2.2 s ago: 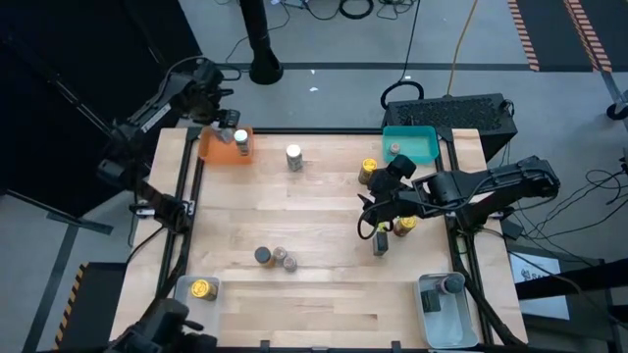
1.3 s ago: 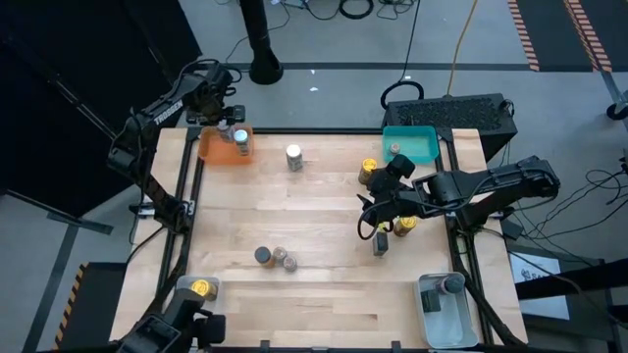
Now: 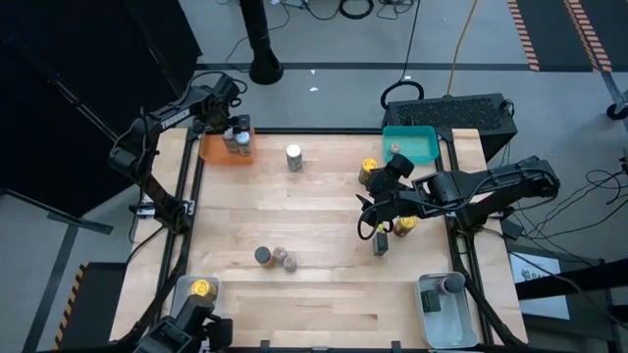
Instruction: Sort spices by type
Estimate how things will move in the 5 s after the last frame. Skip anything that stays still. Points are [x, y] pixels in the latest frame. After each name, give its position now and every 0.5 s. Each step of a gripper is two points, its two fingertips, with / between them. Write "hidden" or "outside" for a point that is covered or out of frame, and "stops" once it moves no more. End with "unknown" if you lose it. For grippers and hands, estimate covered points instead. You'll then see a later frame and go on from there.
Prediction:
robot's left gripper: [221, 134]/[235, 134] [220, 133]/[234, 134] [223, 133]/[234, 138] [244, 153]/[244, 154] [242, 147]/[242, 147] [242, 145]/[242, 145] [242, 141]/[242, 141] [245, 141]/[245, 141] [266, 159]/[266, 159] [288, 238]/[288, 239] [294, 270]/[294, 271]
robot's right gripper: [357, 194]/[371, 172] [357, 193]/[371, 172] [357, 193]/[371, 172] [357, 193]/[371, 172] [357, 193]/[371, 172] [358, 194]/[371, 172] [358, 193]/[371, 172] [357, 193]/[371, 172] [358, 201]/[371, 179] [358, 226]/[369, 203] [358, 240]/[366, 215]

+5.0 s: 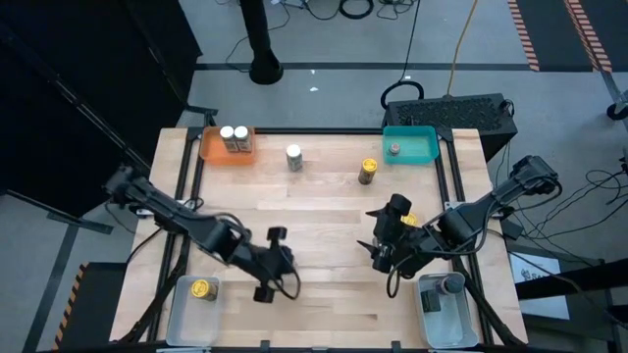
small silver-lidded spice jar: [289, 264] hidden hidden hidden hidden hidden [338, 237] [342, 234] [348, 229] stops
robot's left gripper: [294, 270]/[294, 271] [294, 278]/[294, 279] [294, 264]/[288, 277] [295, 253]/[288, 270] [295, 255]/[288, 271] [296, 255]/[291, 267] [334, 245]/[330, 259] [343, 225]/[341, 238] [349, 223]/[347, 237] stops
robot's right gripper: [358, 240]/[366, 215] [369, 233]/[379, 208] [370, 236]/[381, 212] [370, 236]/[381, 212] [371, 236]/[381, 212] [370, 236]/[381, 212] [363, 236]/[372, 210] [353, 245]/[360, 219] [349, 242]/[355, 217] [349, 239]/[355, 214] [349, 235]/[352, 223]

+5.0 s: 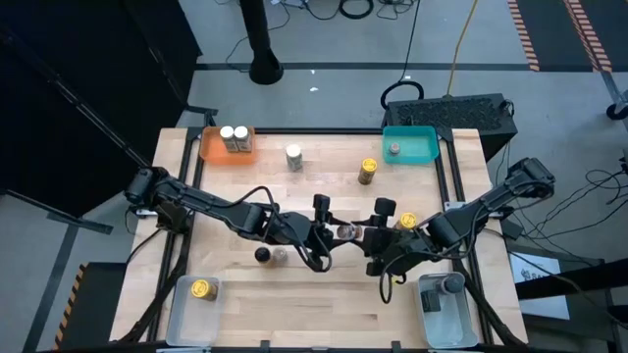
small silver-lidded spice jar: [349, 232] [356, 227] [361, 234] [361, 245] [354, 240] [351, 236] [349, 233] [346, 230] [337, 218] [338, 212] [339, 207]
robot's left gripper: [350, 223]/[348, 237] [347, 216]/[345, 237] [342, 217]/[341, 239] [349, 230]/[346, 254] [346, 224]/[346, 249] [353, 223]/[352, 248] [357, 220]/[356, 244] [357, 221]/[357, 238] [343, 207]/[346, 222] [343, 204]/[346, 219] [345, 196]/[349, 210]
robot's right gripper: [349, 235]/[352, 223] [358, 229]/[361, 218] [357, 237]/[359, 225] [357, 256]/[357, 242] [351, 246]/[352, 232] [348, 242]/[349, 229] [346, 237]/[347, 224] [345, 235]/[347, 220] [354, 221]/[366, 195] [354, 227]/[362, 200] [338, 223]/[348, 197]

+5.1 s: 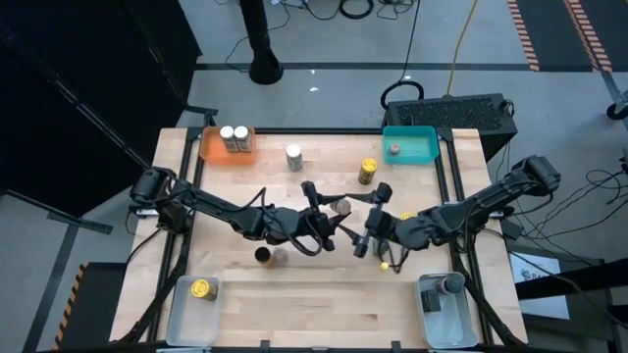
small silver-lidded spice jar: [339, 206] [339, 209] [341, 211] [339, 229] [341, 254] [350, 300] [352, 321] [337, 319] [322, 321] [309, 323] [302, 321]
robot's left gripper: [346, 196]/[350, 210] [345, 199]/[349, 213] [346, 201]/[350, 215] [346, 201]/[350, 217] [347, 205]/[350, 218] [324, 231]/[325, 243] [324, 259]/[322, 272] [321, 259]/[320, 271] [301, 318]/[294, 328] [309, 329]/[309, 330] [300, 327]/[300, 327]
robot's right gripper: [335, 222]/[345, 197] [335, 215]/[348, 192] [334, 216]/[343, 197] [338, 211]/[343, 201] [342, 212]/[342, 211] [362, 302]/[362, 301] [360, 334]/[360, 334] [347, 314]/[347, 314] [342, 321]/[342, 321] [337, 318]/[337, 318] [334, 315]/[334, 315]

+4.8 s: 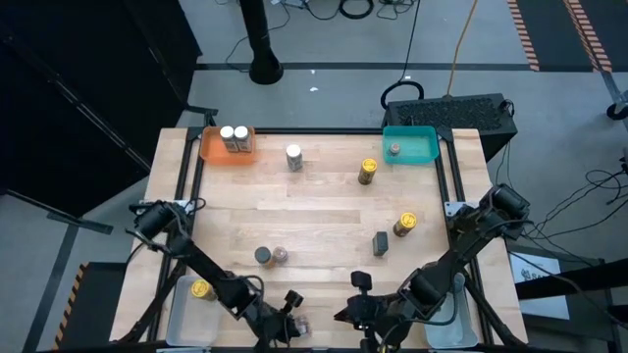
small silver-lidded spice jar: [301, 325] [310, 312] [316, 311] [317, 318] [318, 320] [319, 314] [319, 310] hidden hidden [337, 222] [337, 224]
robot's left gripper: [300, 335]/[300, 335] [306, 308]/[306, 308] [302, 320]/[302, 320] [304, 318]/[304, 318] [305, 318]/[305, 318] [307, 312]/[307, 314] [306, 293]/[306, 297] [330, 238]/[330, 259] [336, 216]/[336, 237] [346, 213]/[346, 236] [344, 217]/[344, 232]
robot's right gripper: [335, 318]/[335, 318] [334, 314]/[334, 314] [333, 315]/[333, 312] [315, 330]/[316, 310] [316, 331]/[317, 311] [316, 318]/[317, 309] [337, 294]/[339, 286] [356, 250]/[357, 242] [354, 231]/[355, 223] [353, 222]/[354, 214] [349, 225]/[350, 217]

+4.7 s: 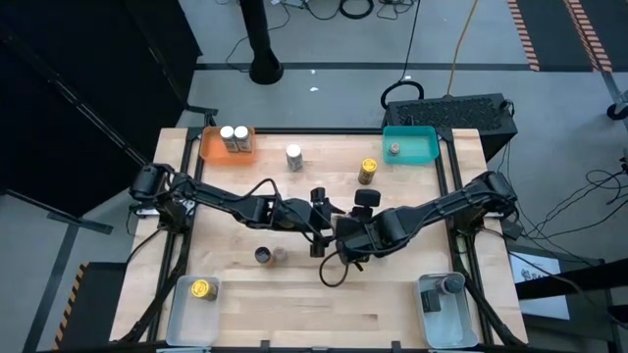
small silver-lidded spice jar: [337, 224] [337, 224] [343, 236] [342, 246] [339, 254] [340, 248] [341, 241] [341, 241] [344, 228] hidden hidden
robot's left gripper: [345, 213]/[345, 235] [344, 217]/[344, 231] [351, 226]/[349, 242] [346, 255]/[339, 270] [349, 245]/[343, 262] [350, 234]/[347, 251] [351, 234]/[347, 251] [351, 234]/[347, 251] [351, 227]/[348, 248] [330, 185]/[342, 207] [325, 190]/[336, 214]
robot's right gripper: [350, 223]/[351, 215] [348, 226]/[350, 217] [357, 233]/[360, 216] [345, 263]/[348, 245] [341, 262]/[344, 243] [345, 265]/[347, 245] [343, 252]/[347, 234] [336, 249]/[339, 233] [337, 237]/[341, 224] [371, 155]/[381, 149] [401, 128]/[410, 127]

